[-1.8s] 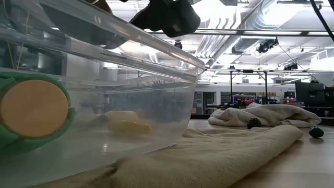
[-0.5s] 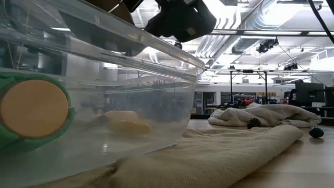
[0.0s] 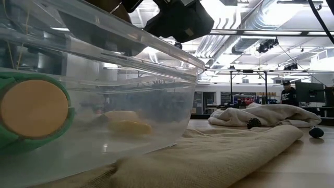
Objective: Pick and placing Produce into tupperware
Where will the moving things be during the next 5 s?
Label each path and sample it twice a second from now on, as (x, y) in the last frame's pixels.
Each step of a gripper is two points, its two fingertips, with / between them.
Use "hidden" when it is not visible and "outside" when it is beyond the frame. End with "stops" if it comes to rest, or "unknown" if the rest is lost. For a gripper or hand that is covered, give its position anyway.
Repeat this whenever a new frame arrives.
brown toy potato: (97, 18) (89, 18) (113, 37) (147, 111) (116, 112) (124, 112) (127, 112) stops
toy corn with green husk: (32, 112) (32, 112) (31, 111) (26, 109) (37, 112) stops
robot's left gripper: (78, 8)/outside (78, 8)/outside (78, 8)/outside (78, 8)/outside (78, 8)/outside (76, 11)/outside (79, 13)/(72, 4) (79, 14)/(72, 4) (82, 17)/(79, 7) (92, 11)/outside (96, 13)/(97, 3)
robot's right gripper: (50, 4)/(121, 59) outside/(108, 53) (73, 21)/(141, 68) (63, 12)/(144, 69) outside/(108, 42) outside/(180, 22) outside/(216, 10) outside outside (305, 3)/(304, 9) (309, 50)/(309, 52)

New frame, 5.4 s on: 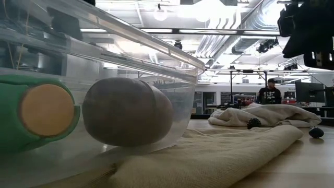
robot's left gripper: (80, 38)/(81, 33) (87, 60)/(87, 57) (96, 71)/(98, 68) (90, 89)/(93, 87) (88, 93)/(91, 92) (95, 91)/(99, 89) (95, 95)/(97, 93) (93, 103)/(94, 102) (95, 103)/(96, 102) (97, 103)/(98, 101) (97, 108)/(99, 107)
robot's right gripper: (284, 54)/(284, 56) (276, 55)/(277, 57) (271, 55)/(272, 57) (271, 55)/(272, 56) (270, 53)/(271, 55) (269, 50)/(270, 52) (269, 49)/(269, 51) (266, 44)/(267, 46) (266, 43)/(266, 45) (263, 44)/(263, 46) (259, 45)/(260, 47)

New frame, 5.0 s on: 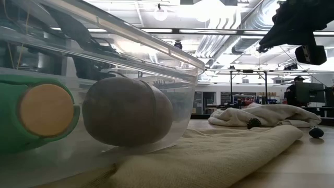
toy strawberry with green leaves: hidden hidden hidden hidden hidden hidden (87, 62) (82, 28) hidden hidden (83, 57)
robot's left gripper: (97, 108)/(99, 107) (97, 111)/(98, 110) (98, 111)/(99, 110) (98, 111)/(99, 110) (97, 106)/(98, 105) (101, 86)/(102, 82) (87, 60)/(85, 51) (75, 13)/outside outside (106, 25)/(101, 2) (92, 71)/(85, 57)
robot's right gripper: (259, 45)/(260, 47) (258, 46)/(259, 48) (258, 46)/(259, 48) (258, 47)/(259, 48) (259, 49)/(260, 51) (260, 50)/(261, 52) (260, 51)/(261, 52) (261, 52)/(262, 54) (263, 50)/(264, 52) (269, 52)/(269, 54) (270, 55)/(270, 57)

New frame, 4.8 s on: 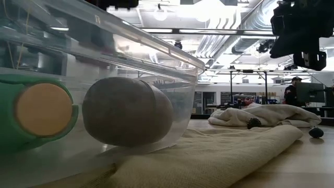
toy strawberry with green leaves: (83, 48) (83, 70) (74, 97) (64, 121) stops
robot's left gripper: (103, 52)/(97, 35) (92, 72)/(84, 58) (89, 75)/(77, 49) (113, 24)/outside (107, 49)/(109, 43) (71, 64)/(70, 62) (55, 60)/(55, 55) (58, 76)/(58, 72) (76, 83)/(77, 76) (79, 95)/(78, 91) (81, 98)/(79, 95)
robot's right gripper: (270, 55)/(271, 56) (270, 57)/(271, 59) (270, 59)/(271, 61) (271, 59)/(271, 61) (272, 59)/(272, 61) (271, 60)/(271, 62) (262, 54)/(263, 56) (255, 53)/(256, 54) (251, 51)/(252, 52) stops

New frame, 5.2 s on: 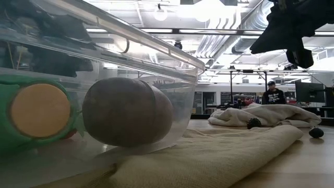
robot's left gripper: (78, 104)/(75, 101) (78, 108)/(74, 106) (83, 106)/(79, 104) (84, 106)/(78, 103) (84, 106)/(78, 103) (82, 111)/(77, 108) (84, 109)/(81, 105) (84, 110)/(82, 106) (81, 111)/(79, 109) (82, 111)/(79, 108) (83, 110)/(78, 109)

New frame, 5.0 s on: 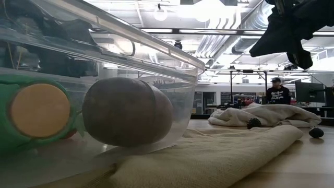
red toy fruit: hidden hidden hidden hidden hidden hidden hidden (98, 68) (88, 49) (71, 25) (74, 49)
robot's left gripper: (83, 110)/(78, 109) (87, 109)/(80, 108) (85, 109)/(79, 109) (82, 117)/(75, 117) (86, 113)/(79, 113) (86, 113)/(80, 113) (83, 113)/(80, 112) (100, 84)/(97, 80) (96, 38)/(90, 30) (82, 17)/(76, 1) (88, 42)/(83, 25)
robot's right gripper: (249, 53)/(250, 55) (249, 53)/(250, 55) (249, 53)/(250, 55) (249, 53)/(250, 55) (249, 53)/(250, 55) (249, 54)/(250, 55) (249, 54)/(250, 55) (249, 54)/(250, 55) (251, 54)/(252, 56) (261, 52)/(261, 54) (267, 46)/(267, 48)

